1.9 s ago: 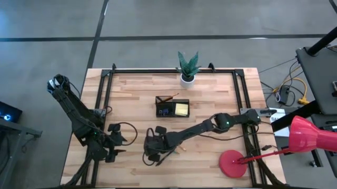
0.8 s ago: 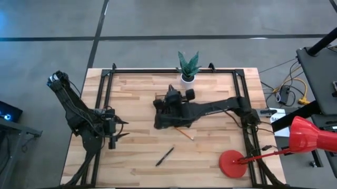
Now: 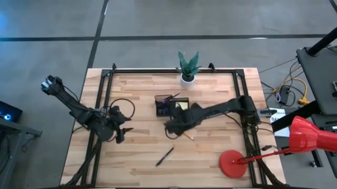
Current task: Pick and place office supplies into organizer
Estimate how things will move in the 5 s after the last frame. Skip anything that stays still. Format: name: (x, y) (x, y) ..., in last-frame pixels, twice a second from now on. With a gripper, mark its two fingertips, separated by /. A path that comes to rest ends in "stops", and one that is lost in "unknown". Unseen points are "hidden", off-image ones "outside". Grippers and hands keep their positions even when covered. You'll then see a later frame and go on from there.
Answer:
purple scissors: (168, 99) (168, 99) (168, 99) (168, 99) (168, 99) (167, 96) (163, 88) (150, 86) (134, 95) (128, 90) (127, 92)
robot's left gripper: (131, 121)/(133, 128) (135, 130)/(137, 137) (137, 123)/(140, 129) (137, 119)/(140, 125) (138, 117)/(140, 124) (138, 117)/(140, 124) (139, 111)/(142, 118) (128, 87)/(133, 94) (123, 86)/(126, 94) (110, 81)/(109, 88) (123, 87)/(123, 95)
robot's right gripper: (186, 118)/(186, 118) (180, 114)/(181, 108) (176, 91)/(176, 85) (176, 97)/(175, 92) (175, 100)/(174, 98) (176, 98)/(176, 98) (177, 88)/(177, 87) (164, 89)/(164, 88) (153, 97)/(153, 96) (146, 92)/(146, 92) (143, 98)/(143, 98)

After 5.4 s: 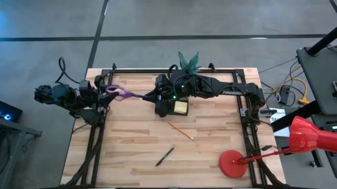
purple scissors: (125, 94) (133, 93) (137, 96) (153, 97) (158, 98) stops
robot's left gripper: (124, 89)/(125, 94) (124, 90)/(125, 91) (138, 93)/(138, 94) (158, 93)/(158, 94) (159, 93)/(159, 94) (158, 87)/(158, 93) (136, 87)/(139, 93) (137, 104)/(138, 110) (143, 109)/(144, 115) stops
robot's right gripper: (143, 99)/(143, 98) (163, 108)/(165, 104) (186, 105)/(190, 101) (192, 114)/(195, 111) (194, 119)/(197, 116) (194, 120)/(197, 117) (184, 129)/(185, 125) (183, 141)/(185, 138) (189, 136)/(191, 133) (188, 139)/(189, 137) (183, 143)/(184, 140)

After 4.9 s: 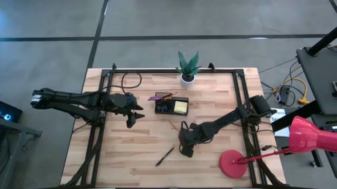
robot's left gripper: (143, 109)/(145, 115) (143, 109)/(144, 115) (144, 109)/(145, 115) (143, 109)/(145, 115) (144, 109)/(145, 115) (144, 109)/(145, 115) (144, 109)/(146, 115) (146, 108)/(147, 114) (149, 114)/(149, 120) (162, 123)/(162, 123) (164, 124)/(164, 124)
robot's right gripper: (184, 144)/(185, 141) (181, 145)/(181, 142) (187, 133)/(188, 130) (186, 138)/(187, 135) (185, 139)/(186, 136) (187, 137)/(188, 136) (189, 136)/(189, 136) (187, 128)/(187, 128) (193, 127)/(193, 127) (197, 128)/(197, 128) (196, 130)/(196, 130)

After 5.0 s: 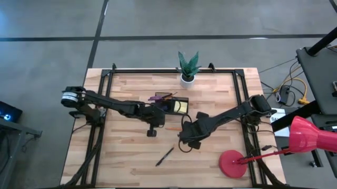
orange pencil: (180, 129) (180, 129) (180, 129) (180, 129) (180, 129) (180, 129) (180, 128) (180, 128) (180, 128) (179, 125) (175, 112)
robot's right gripper: (196, 130)/(196, 130) (196, 130)/(196, 130) (194, 127)/(194, 127) (194, 126)/(194, 125) (194, 125)/(194, 125) (200, 118)/(201, 117) (195, 126)/(195, 124) (194, 129)/(193, 123) (195, 130)/(194, 125) (195, 129)/(195, 127) (196, 127)/(196, 127)

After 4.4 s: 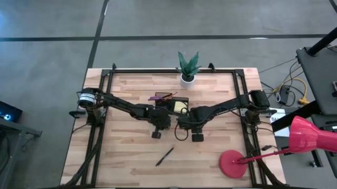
orange pencil: (180, 128) (175, 115) (171, 102) (169, 97) (169, 97) (169, 98) (167, 98) stops
robot's left gripper: (168, 128)/(168, 128) (168, 127)/(168, 127) (168, 126)/(168, 126) (165, 109)/(165, 109) (150, 98)/(150, 98) (143, 93)/(143, 93) (144, 94)/(144, 94) (144, 94)/(144, 94) (143, 95)/(143, 95) stops
robot's right gripper: (195, 130)/(195, 126) (196, 128)/(196, 128) (196, 126)/(196, 126) (195, 115)/(195, 115) (197, 97)/(197, 97) (197, 87)/(197, 87) (189, 87)/(189, 87) (176, 89)/(176, 89) (178, 94)/(175, 91) (180, 90)/(179, 88) (185, 100)/(186, 96)

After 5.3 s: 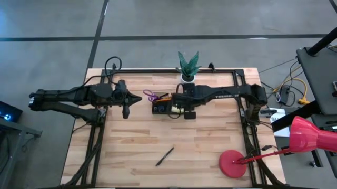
purple scissors: (153, 97) (153, 97) (153, 97) (153, 97) (153, 97) (153, 97) (153, 97) (150, 97) (149, 97) (147, 97) (145, 98)
orange pencil: (165, 99) (165, 99) (165, 99) (165, 99) (165, 99) (164, 98) (164, 98) (162, 99) (161, 99) (158, 100) (157, 101)
black desk organizer: (168, 104) (168, 104) (168, 104) (168, 104) (168, 104) (168, 104) (168, 104) (166, 105) (166, 105) (163, 105) (162, 106)
robot's right gripper: (186, 104)/(186, 99) (183, 98)/(183, 93) (180, 101)/(180, 96) (180, 99)/(180, 98) (181, 96)/(181, 96) (184, 90)/(184, 89) (180, 90)/(180, 90) (175, 93)/(174, 92) (174, 94)/(173, 94) (168, 97)/(167, 96) (163, 96)/(163, 95)

